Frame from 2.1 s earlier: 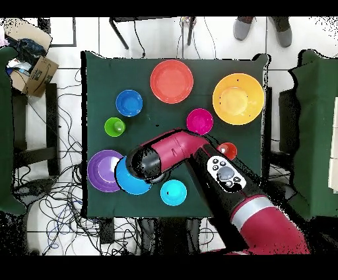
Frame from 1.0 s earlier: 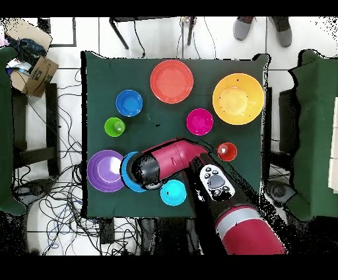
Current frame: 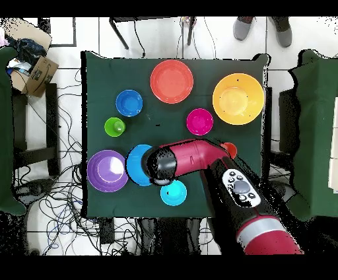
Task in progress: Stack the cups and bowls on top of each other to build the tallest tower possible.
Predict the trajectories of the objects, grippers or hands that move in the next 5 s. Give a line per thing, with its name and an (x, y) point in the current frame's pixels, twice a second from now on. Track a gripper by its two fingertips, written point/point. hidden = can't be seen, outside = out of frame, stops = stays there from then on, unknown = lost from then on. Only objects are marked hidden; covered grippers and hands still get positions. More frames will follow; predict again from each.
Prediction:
large light blue bowl: (146, 165) (151, 158) (154, 142) (160, 124) (171, 115) (173, 114) (172, 112) (171, 109) (175, 106) (183, 104) (191, 107)
gripper: (161, 166)/(161, 166) (167, 161)/(167, 161) (170, 145)/(170, 145) (177, 121)/(177, 121) (187, 113)/(187, 113) (189, 114)/(189, 114) (188, 114)/(188, 114) (187, 116)/(187, 116) (193, 112)/(193, 112) (203, 110)/(203, 110) (210, 112)/(210, 112)

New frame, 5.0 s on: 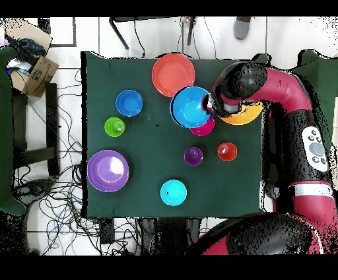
large light blue bowl: (191, 107) (195, 109) (200, 114) (204, 125) (205, 131) (204, 132) (203, 132) (203, 132) (201, 131) (200, 130) (202, 128)
gripper: (210, 112)/(210, 112) (214, 113)/(214, 113) (218, 117)/(218, 117) (223, 129)/(223, 129) (223, 136)/(223, 136) (220, 133)/(220, 133) (220, 133)/(220, 133) (219, 133)/(219, 133) (219, 132)/(219, 132) (216, 131)/(216, 131) (214, 129)/(220, 129)

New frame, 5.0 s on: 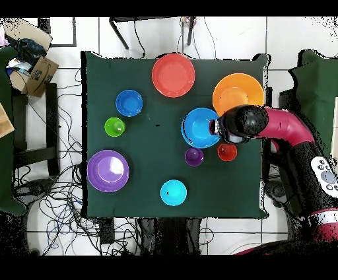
gripper: (213, 129)/(220, 129) (212, 128)/(222, 128) (212, 124)/(222, 125) (215, 119)/(226, 119) (217, 118)/(227, 119) (218, 115)/(228, 116) (217, 119)/(229, 120) (217, 128)/(229, 128) (209, 130)/(221, 129) (194, 127)/(206, 125) (184, 129)/(196, 127)

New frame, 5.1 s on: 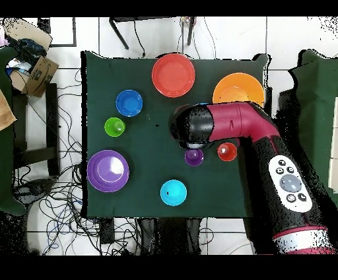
gripper: (184, 129)/(196, 127) (186, 130)/(197, 129) (188, 136)/(199, 135) (185, 141)/(196, 139) (181, 140)/(191, 139) (182, 144)/(192, 143) (183, 149)/(193, 149) (180, 150)/(190, 150) (178, 155)/(188, 155) (178, 157)/(188, 157) (177, 155)/(187, 154)

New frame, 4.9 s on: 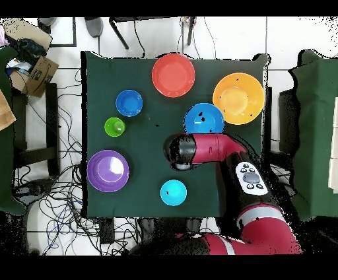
large light blue bowl: (204, 123) (204, 123) (204, 123) (204, 123) (204, 123) (204, 123) (204, 123) (203, 119) (201, 110) (199, 98) (199, 92)
small purple cup: (192, 157) (192, 157) hidden hidden hidden hidden hidden hidden (192, 144) (193, 134) (193, 127)
gripper: (177, 155)/(187, 154) (176, 154)/(186, 153) (181, 157)/(191, 157) (185, 162)/(195, 162) (191, 163)/(191, 163) (191, 161)/(191, 161) (191, 155)/(191, 155) (187, 152)/(187, 152) (182, 143)/(182, 143) (183, 132)/(183, 132) (185, 122)/(185, 122)

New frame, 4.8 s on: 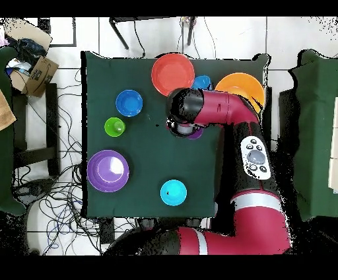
small purple cup: (193, 130) (192, 123) (187, 119) (182, 105) (179, 94) (182, 87) (190, 94) (194, 101) (192, 103) (188, 102) (186, 104)
gripper: (184, 129)/(184, 129) (183, 120)/(183, 120) (179, 118)/(179, 118) (174, 104)/(174, 104) (170, 89)/(170, 89) (174, 81)/(174, 81) (182, 89)/(182, 89) (187, 97)/(187, 97) (186, 101)/(186, 101) (181, 100)/(181, 100) (178, 99)/(178, 99)

